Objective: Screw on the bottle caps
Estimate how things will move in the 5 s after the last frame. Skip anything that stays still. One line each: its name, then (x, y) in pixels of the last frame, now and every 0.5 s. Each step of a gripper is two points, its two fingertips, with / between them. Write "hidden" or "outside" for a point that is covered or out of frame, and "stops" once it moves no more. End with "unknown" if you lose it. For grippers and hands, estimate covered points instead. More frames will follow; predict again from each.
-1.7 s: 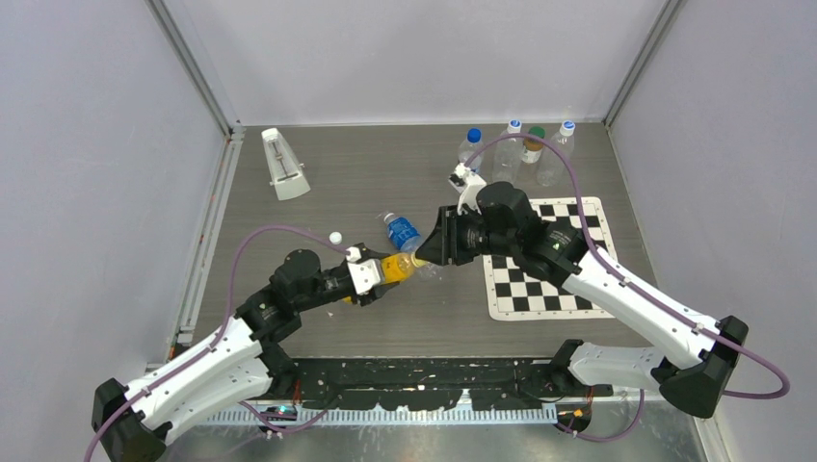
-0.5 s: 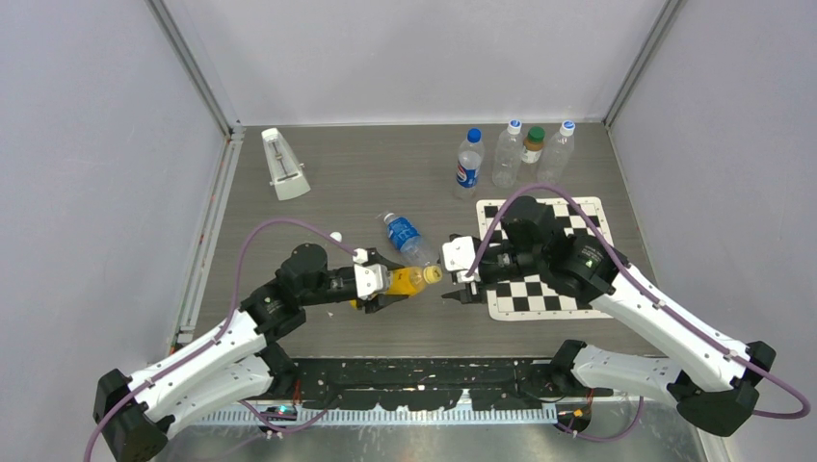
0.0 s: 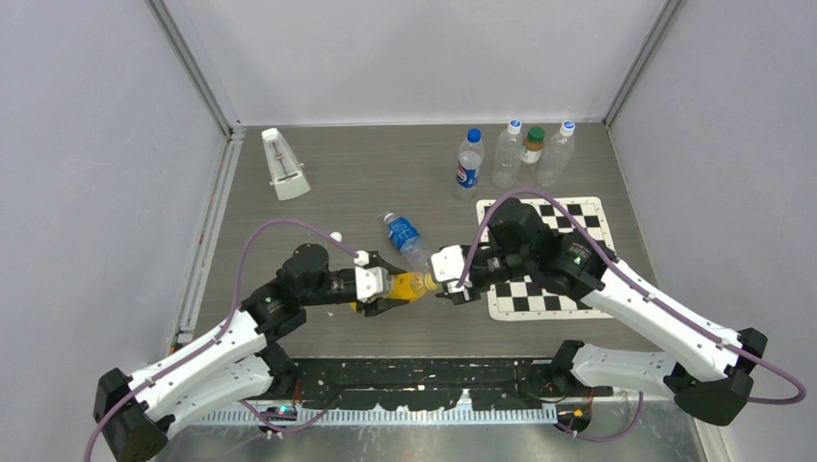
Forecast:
yellow juice bottle: (393, 290) (387, 284) (382, 279) (387, 280) (390, 285) (393, 290) (393, 291) (384, 279) (384, 274) (388, 280) (392, 288)
yellow bottle cap: (431, 281) (424, 272) (416, 263) (421, 267) (426, 274) (431, 281) (432, 281) (418, 266) (417, 260) (423, 267) (430, 277)
robot's left gripper: (405, 274)/(408, 299) (403, 274)/(406, 299) (389, 261)/(397, 284) (395, 261)/(402, 285) (404, 270)/(408, 295) (405, 275)/(408, 300) (405, 278)/(407, 303) (388, 261)/(395, 284) (388, 254)/(396, 277) (399, 266)/(404, 290) (404, 275)/(407, 299)
robot's right gripper: (437, 294)/(431, 271) (431, 286)/(430, 271) (414, 258)/(425, 258) (432, 273)/(444, 243) (440, 292)/(436, 265) (437, 291)/(434, 270) (432, 290)/(430, 275) (416, 264)/(425, 260) (418, 261)/(433, 243) (438, 287)/(437, 254) (434, 289)/(431, 263)

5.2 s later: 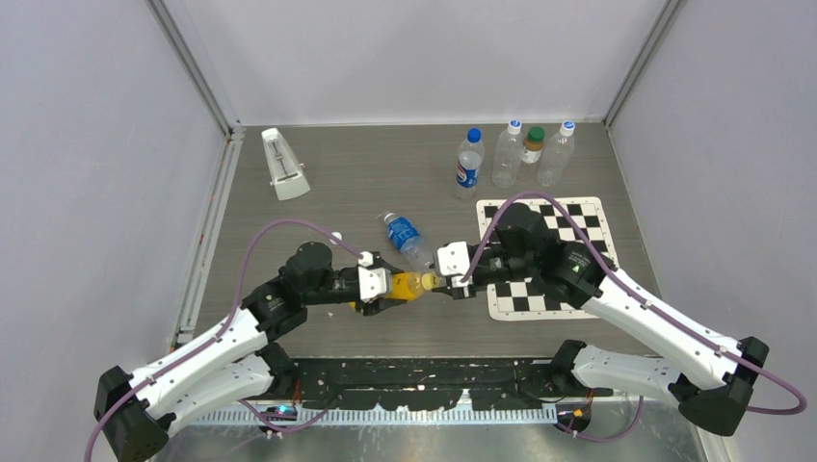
yellow juice bottle: (393, 290) (384, 292) (377, 287) (386, 286) (394, 287) (393, 290) (387, 287) (381, 279) (386, 266) (398, 253) (421, 217)
yellow bottle cap: (431, 280) (421, 278) (413, 270) (421, 273) (429, 278) (428, 280) (422, 275) (413, 263) (412, 240) (423, 218) (442, 180)
robot's left gripper: (404, 275)/(406, 300) (398, 277)/(401, 301) (387, 269)/(394, 292) (396, 265)/(402, 289) (404, 274)/(407, 299) (404, 276)/(407, 301) (396, 272)/(400, 296) (386, 262)/(394, 285) (391, 245)/(403, 266) (404, 227)/(418, 246) (401, 198)/(430, 230)
robot's right gripper: (433, 287)/(430, 266) (424, 287)/(424, 273) (412, 269)/(420, 266) (423, 273)/(433, 249) (434, 290)/(432, 270) (430, 287)/(428, 273) (418, 279)/(423, 270) (411, 261)/(422, 260) (414, 239)/(435, 232) (411, 217)/(421, 213) (433, 187)/(445, 182)

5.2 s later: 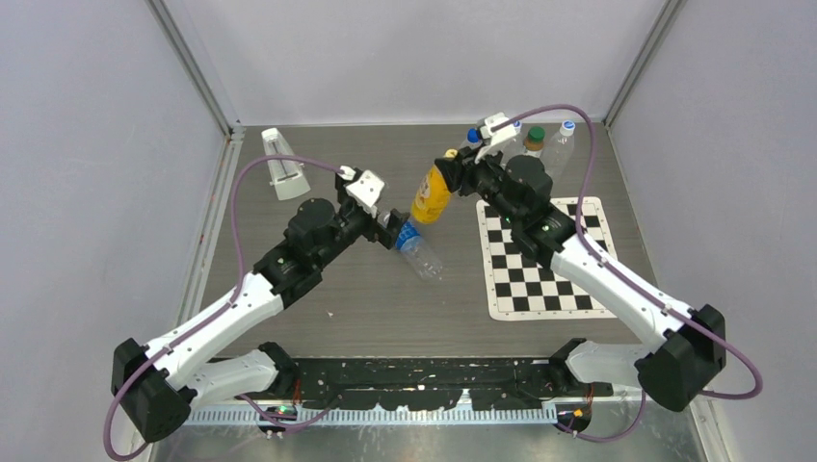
yellow bottle cap: (451, 156) (434, 150) (431, 151) (432, 154) stops
robot's left gripper: (374, 185)/(408, 212) (333, 212)/(369, 235) (333, 212)/(368, 235) (334, 213)/(369, 237) (335, 213)/(369, 237) (339, 227)/(376, 243) (329, 246)/(367, 248) (328, 241)/(349, 240) (333, 233)/(343, 232) (341, 235)/(342, 234) (352, 231)/(353, 231)
robot's right gripper: (439, 160)/(452, 154) (426, 158)/(438, 152) (423, 155)/(434, 149) (421, 159)/(436, 152) (416, 164)/(441, 151) (434, 155)/(471, 142) (472, 244)/(504, 247) (490, 253)/(516, 255) (484, 257)/(510, 260) (482, 254)/(511, 257) (460, 248)/(487, 246)

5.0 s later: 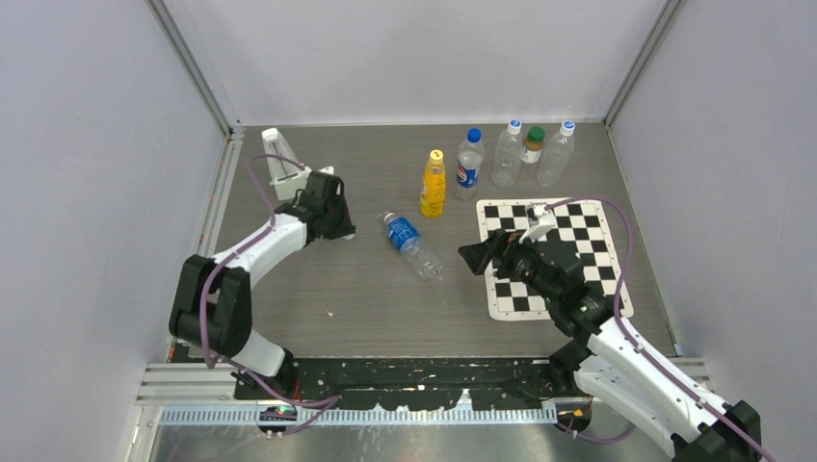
white bottle cap: (349, 235) (388, 239) (407, 229) (421, 233) (425, 232) (428, 230) (443, 236) (457, 259) hidden hidden hidden
clear bottle with blue label: (414, 248) (414, 248) (414, 248) (414, 248) (414, 248) (414, 248) (414, 248) (416, 248) (413, 247) (406, 245) (391, 245)
robot's left gripper: (351, 230)/(352, 230) (386, 233)/(387, 233) (405, 225)/(406, 225) (421, 231)/(421, 230) (425, 230)/(425, 230) (426, 229)/(427, 227) (390, 230)/(411, 218) (374, 256)/(409, 244) (384, 248)/(417, 234) (392, 253)/(414, 241) (372, 255)/(391, 249)
robot's right gripper: (462, 248)/(489, 246) (438, 248)/(457, 238) (430, 247)/(442, 228) (423, 242)/(432, 220) (424, 238)/(428, 223) (426, 236)/(428, 226) (442, 239)/(447, 232) (459, 268)/(467, 264) (458, 292)/(467, 287) (461, 291)/(470, 286) (453, 291)/(462, 286)

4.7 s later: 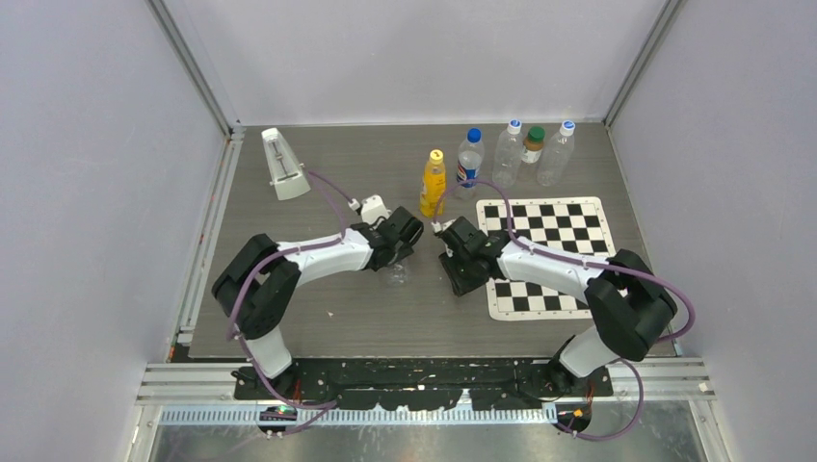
white bottle cap: hidden hidden (449, 286) (449, 286) (449, 286) (449, 286) (449, 286) (447, 270) (444, 245) (437, 239) (428, 256)
clear bottle with blue label: (398, 250) (385, 240) (371, 231) (370, 237) (370, 246) (370, 250) (370, 252) (374, 256) (380, 262) (384, 268) (386, 274)
robot's left gripper: (384, 256)/(402, 248) (364, 243)/(384, 242) (355, 232)/(374, 242) (355, 233)/(372, 248) (353, 239)/(369, 255) (352, 240)/(368, 256) (354, 242)/(369, 258) (357, 244)/(372, 261) (365, 249)/(379, 267) (375, 257)/(387, 277) (379, 261)/(389, 281)
robot's right gripper: (458, 291)/(467, 286) (446, 289)/(458, 283) (441, 284)/(462, 275) (447, 266)/(484, 257) (446, 274)/(475, 272) (445, 282)/(464, 281) (444, 284)/(459, 283) (445, 281)/(457, 280) (439, 242)/(451, 239) (439, 242)/(448, 235) (429, 260)/(434, 251)

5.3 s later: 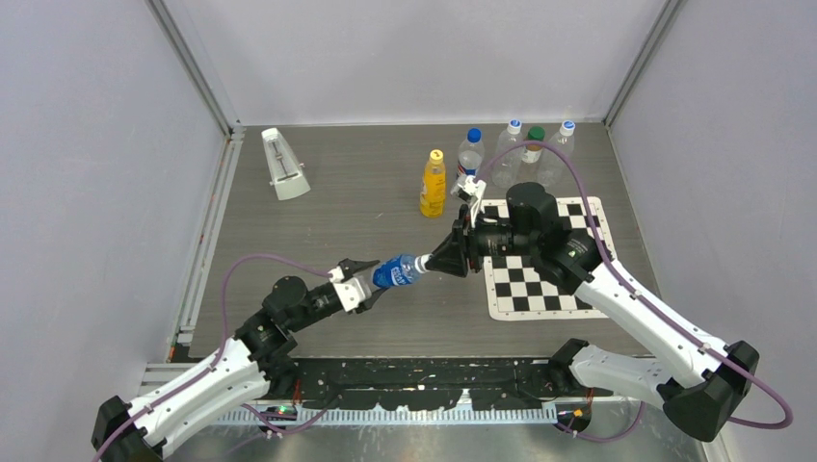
white bottle cap: (425, 262) (427, 265) (429, 269) (424, 256) (418, 241) (416, 237) (415, 234) (414, 229) (416, 219) (418, 221) (420, 227)
clear bottle with blue label: (387, 276) (391, 283) (396, 290) (392, 277) (388, 263) (386, 258) (384, 256) (386, 251) (390, 242) (395, 247) (401, 257)
robot's left gripper: (380, 263)/(390, 283) (384, 271)/(392, 292) (394, 282)/(401, 302) (391, 279)/(398, 297) (382, 253)/(393, 269) (377, 247)/(390, 263) (376, 247)/(388, 262) (375, 244)/(387, 259) (378, 230)/(392, 244) (386, 245)/(399, 259) (400, 256)/(410, 270)
robot's right gripper: (427, 264)/(431, 255) (429, 271)/(433, 261) (430, 272)/(432, 262) (427, 269)/(431, 261) (418, 240)/(427, 236) (415, 228)/(423, 229) (414, 228)/(423, 232) (412, 224)/(422, 230) (416, 210)/(426, 216) (414, 215)/(424, 215) (418, 227)/(426, 222)

